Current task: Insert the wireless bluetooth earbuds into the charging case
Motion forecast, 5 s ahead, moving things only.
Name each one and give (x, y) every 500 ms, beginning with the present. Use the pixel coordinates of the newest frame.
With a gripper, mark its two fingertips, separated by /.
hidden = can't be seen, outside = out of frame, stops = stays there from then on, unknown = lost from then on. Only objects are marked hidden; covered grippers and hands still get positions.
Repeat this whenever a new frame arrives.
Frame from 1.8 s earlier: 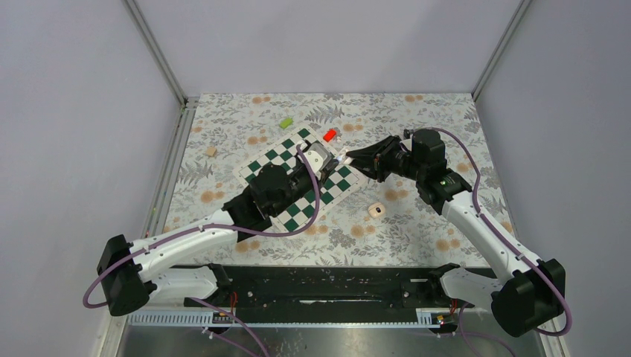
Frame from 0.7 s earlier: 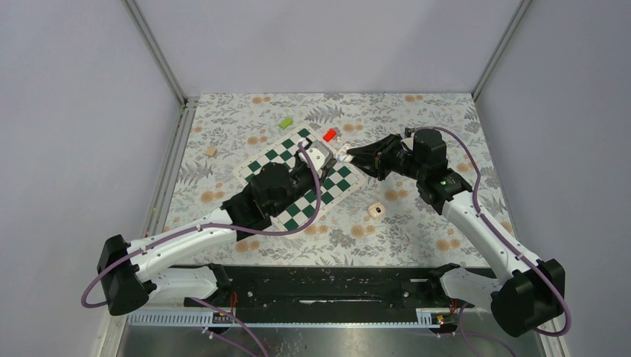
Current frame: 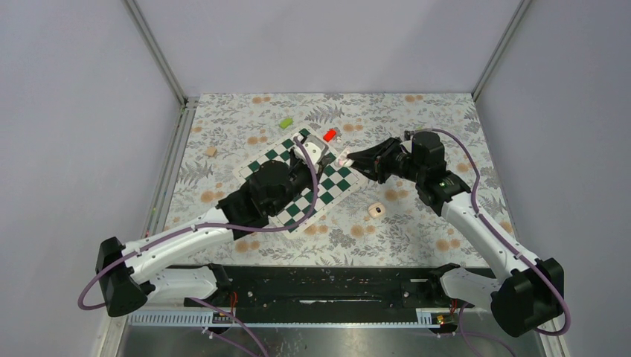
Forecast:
white earbud charging case: (345, 159) (344, 179) (344, 185) hidden hidden hidden hidden hidden (347, 185) stops
robot's left gripper: (330, 158)/(330, 158) (323, 157)/(329, 162) (336, 179)/(344, 185) (343, 182)/(351, 188) (342, 186)/(348, 190) (342, 187)/(347, 191) (341, 187)/(345, 190) (343, 188)/(344, 189) (343, 185)/(344, 185) (343, 184)/(343, 185) (338, 180)/(339, 180)
robot's right gripper: (349, 156)/(349, 161) (347, 176)/(349, 180) (346, 183)/(348, 187) (345, 184)/(347, 187) (345, 185)/(347, 188) (345, 185)/(347, 189) (345, 185)/(347, 189) (345, 185)/(347, 188) (344, 182)/(346, 186) stops

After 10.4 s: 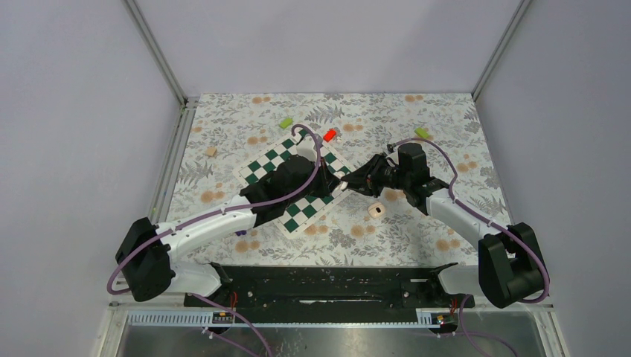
white earbud charging case: (340, 183) (340, 183) (339, 183) (338, 185) (339, 197) (347, 204) (350, 197) stops
robot's left gripper: (338, 180)/(339, 180) (333, 180)/(338, 180) (329, 177)/(334, 178) (319, 168)/(324, 168) (328, 184)/(331, 185) (332, 197)/(335, 198) (335, 199)/(344, 203) (341, 197)/(352, 200) (347, 195)/(353, 196) (347, 196)/(352, 197) (346, 200)/(351, 201)
robot's right gripper: (342, 179)/(343, 183) (342, 179)/(343, 183) (342, 179)/(343, 183) (341, 183)/(342, 186) (342, 198)/(344, 199) (349, 206)/(351, 205) (351, 195)/(354, 196) stops

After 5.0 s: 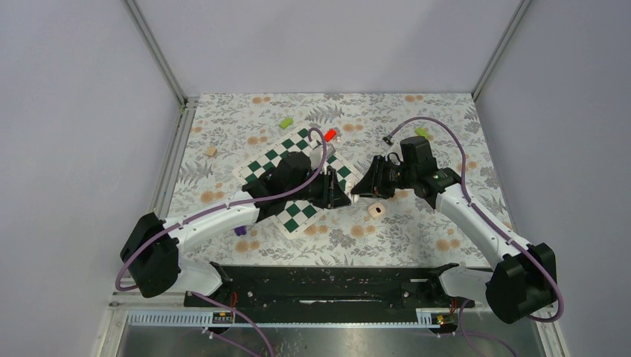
white earbud charging case: (352, 193) (351, 191) (351, 190) (350, 189) (350, 189) (349, 189) (350, 189) (351, 191) (357, 189) (362, 188) (364, 187)
robot's left gripper: (346, 200)/(351, 202) (346, 202)/(349, 203) (342, 200)/(351, 202) (343, 200)/(345, 200) (340, 194)/(341, 194) (335, 188)/(342, 189) (334, 187)/(343, 189) (329, 186)/(337, 189) (337, 186)/(345, 188) (348, 188)/(358, 189) (354, 188)/(360, 189)
robot's right gripper: (352, 192)/(355, 193) (352, 190)/(355, 192) (352, 189)/(355, 191) (352, 189)/(355, 190) (351, 189)/(355, 190) (351, 190)/(354, 190) (353, 192)/(355, 191) (353, 194)/(355, 193) (359, 186)/(362, 188) (369, 185)/(373, 188) (365, 186)/(369, 189)

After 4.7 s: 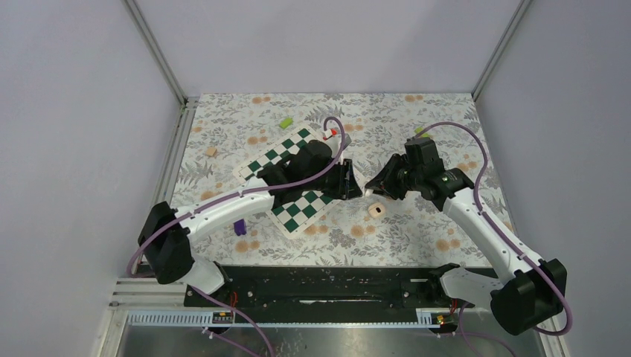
white earbud charging case: (365, 187) (362, 187) (361, 187) (361, 187) (361, 187) (360, 187) (358, 187) (355, 187) (354, 191) (353, 196) (368, 197)
robot's left gripper: (354, 191)/(361, 193) (356, 186)/(362, 187) (358, 186)/(361, 187) (359, 185)/(360, 185) (358, 184)/(360, 185) (357, 185)/(361, 187) (358, 186)/(359, 186) (354, 185)/(355, 185) (354, 182)/(354, 183) (322, 161)/(339, 165) (318, 175)/(342, 177)
robot's right gripper: (367, 186)/(371, 189) (364, 185)/(367, 188) (363, 185)/(367, 188) (362, 185)/(365, 188) (362, 185)/(365, 188) (361, 184)/(365, 187) (361, 184)/(364, 187) (356, 184)/(359, 187) (356, 187)/(359, 190) (356, 198)/(358, 199) (375, 190)/(379, 191)

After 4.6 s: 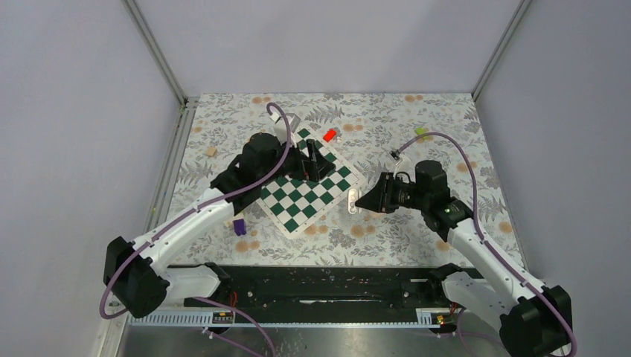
white earbud charging case: (354, 200) (373, 196) (383, 190) (369, 196) (356, 202) (358, 211) (360, 219) (362, 222) (363, 221) stops
robot's left gripper: (313, 162)/(335, 166) (324, 166)/(350, 167) (337, 157)/(358, 156) (329, 174)/(342, 173) (308, 192)/(319, 191) (314, 194)/(320, 195) (330, 195)/(336, 198) (347, 209)/(355, 211) (352, 219)/(358, 220) (358, 214)/(362, 214) (359, 215)/(362, 214)
robot's right gripper: (356, 202)/(359, 202) (388, 190)/(392, 192) (385, 190)/(388, 192) (366, 203)/(367, 202) (361, 205)/(361, 202) (364, 215)/(364, 212) (364, 224)/(364, 221) (366, 223)/(366, 221) stops

